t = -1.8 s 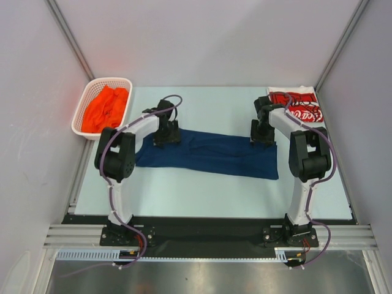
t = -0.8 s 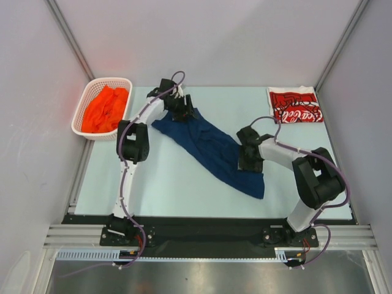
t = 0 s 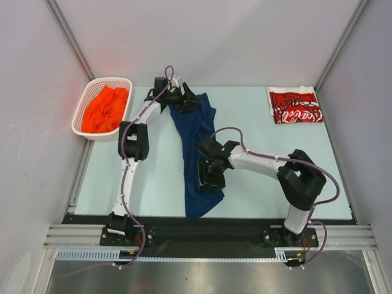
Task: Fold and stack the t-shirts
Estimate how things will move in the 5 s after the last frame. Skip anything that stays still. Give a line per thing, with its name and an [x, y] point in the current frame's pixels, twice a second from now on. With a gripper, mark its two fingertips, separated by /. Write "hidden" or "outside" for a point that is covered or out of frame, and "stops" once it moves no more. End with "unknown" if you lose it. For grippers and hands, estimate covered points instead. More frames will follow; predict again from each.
robot's left gripper: [196, 108]/[202, 101] [185, 91]/[192, 89] [194, 121]/[196, 121] [195, 117]/[197, 117] [180, 103]/[190, 101] [183, 111]/[185, 110] [179, 118]/[182, 117] [169, 114]/[177, 111] [161, 111]/[174, 108] [165, 174]/[177, 172] [168, 203]/[176, 200]
robot's right gripper: [200, 192]/[211, 192] [215, 176]/[220, 176] [213, 181]/[213, 181] [210, 198]/[210, 198] [208, 175]/[210, 175] [203, 129]/[209, 130] [207, 127]/[211, 128] [209, 126]/[216, 127] [215, 135]/[226, 135] [214, 188]/[225, 188] [213, 199]/[220, 199]

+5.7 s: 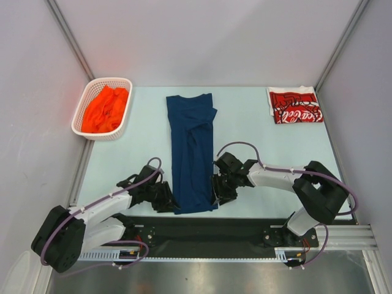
robot's left gripper: [174, 210]/[179, 208] [169, 210]/[169, 210] [170, 212]/[170, 212] [170, 212]/[170, 212] [170, 212]/[170, 212] [169, 212]/[169, 212] [168, 213]/[168, 213] [165, 216]/[171, 213] [163, 194]/[172, 191] [159, 209]/[173, 204] [168, 214]/[178, 208]
robot's right gripper: [212, 204]/[219, 204] [220, 205]/[220, 205] [215, 210]/[222, 209] [208, 217]/[210, 216] [209, 212]/[213, 211] [215, 211]/[215, 211] [217, 214]/[217, 214] [216, 214]/[218, 214] [202, 199]/[211, 196] [216, 202]/[230, 201] [212, 210]/[222, 212]

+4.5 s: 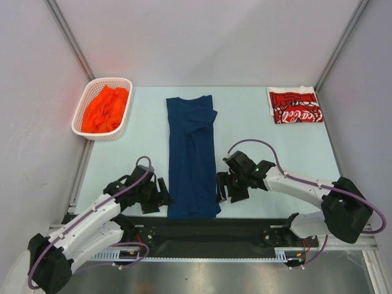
navy blue t-shirt: [192, 157] [192, 157] [192, 157] [192, 157] [192, 146] [192, 136] stops
robot's left gripper: [159, 209]/[173, 204] [168, 214]/[178, 208] [170, 214]/[177, 210] [171, 213]/[171, 213] [173, 187]/[173, 187] [173, 145]/[173, 145] [174, 139]/[174, 139] [163, 135]/[174, 129] [179, 144]/[180, 143] [184, 147]/[184, 147] [178, 139]/[180, 138]
robot's right gripper: [216, 202]/[230, 201] [212, 210]/[222, 212] [209, 212]/[214, 213] [213, 215]/[213, 215] [206, 183]/[206, 183] [206, 145]/[206, 145] [206, 138]/[207, 138] [208, 128]/[215, 131] [195, 145]/[201, 146] [201, 139]/[204, 140] [210, 118]/[214, 119]

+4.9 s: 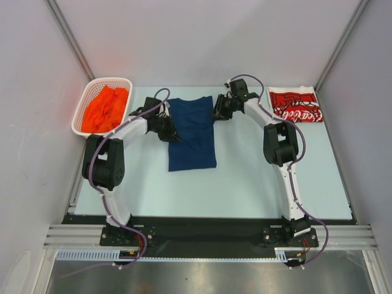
robot's left gripper: [180, 140]/[181, 140] [165, 133]/[172, 131] [165, 134]/[171, 132] [168, 133]/[174, 131] [172, 132]/[172, 132] [172, 129]/[172, 129] [165, 130]/[172, 128] [155, 145]/[168, 141] [164, 171]/[174, 164] [167, 168]/[175, 161] [170, 168]/[174, 164]
robot's right gripper: [209, 119]/[213, 120] [207, 131]/[212, 132] [208, 130]/[211, 130] [207, 129]/[210, 130] [210, 130]/[210, 130] [216, 127]/[216, 127] [213, 125]/[216, 126] [222, 137]/[235, 140] [215, 165]/[225, 169] [211, 161]/[219, 166] [212, 164]/[215, 166]

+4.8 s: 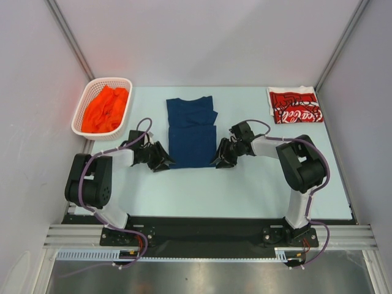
navy blue t-shirt: [192, 132] [192, 134] [195, 150] [198, 155] [197, 149] [198, 144] stops
robot's left gripper: [169, 168]/[175, 163] [172, 167]/[172, 167] [172, 189]/[172, 189] [171, 181]/[171, 181] [173, 137]/[173, 137] [177, 125]/[177, 125] [178, 126]/[178, 126] [165, 128]/[177, 123] [169, 149]/[180, 145] [173, 144]/[183, 141] [176, 150]/[184, 148]
robot's right gripper: [211, 163]/[217, 167] [214, 166]/[214, 166] [219, 188]/[219, 188] [223, 184]/[223, 184] [218, 136]/[218, 136] [218, 126]/[218, 126] [216, 125]/[216, 125] [216, 124]/[225, 128] [215, 141]/[227, 146] [213, 143]/[224, 147] [213, 143]/[223, 147]

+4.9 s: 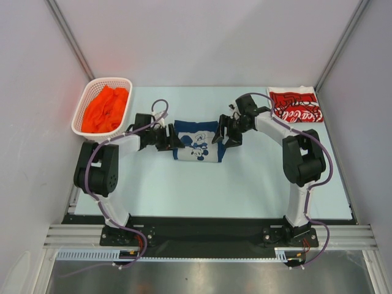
navy blue t-shirt: [198, 142] [198, 143] [196, 145] [195, 147] stops
robot's left gripper: [176, 148]/[184, 146] [176, 154]/[182, 152] [178, 161]/[178, 161] [169, 165]/[176, 162] [176, 143]/[177, 143] [176, 160]/[176, 160] [188, 149]/[200, 153] [203, 155]/[214, 166] [210, 153]/[220, 164] [211, 159]/[212, 160] [208, 150]/[208, 150]
robot's right gripper: [213, 143]/[224, 147] [211, 143]/[221, 147] [216, 150]/[226, 153] [210, 142]/[220, 144] [203, 146]/[205, 147] [213, 153]/[214, 153] [228, 142]/[237, 146] [236, 143]/[247, 150] [237, 142]/[248, 149] [236, 143]/[245, 151] [218, 143]/[229, 155]

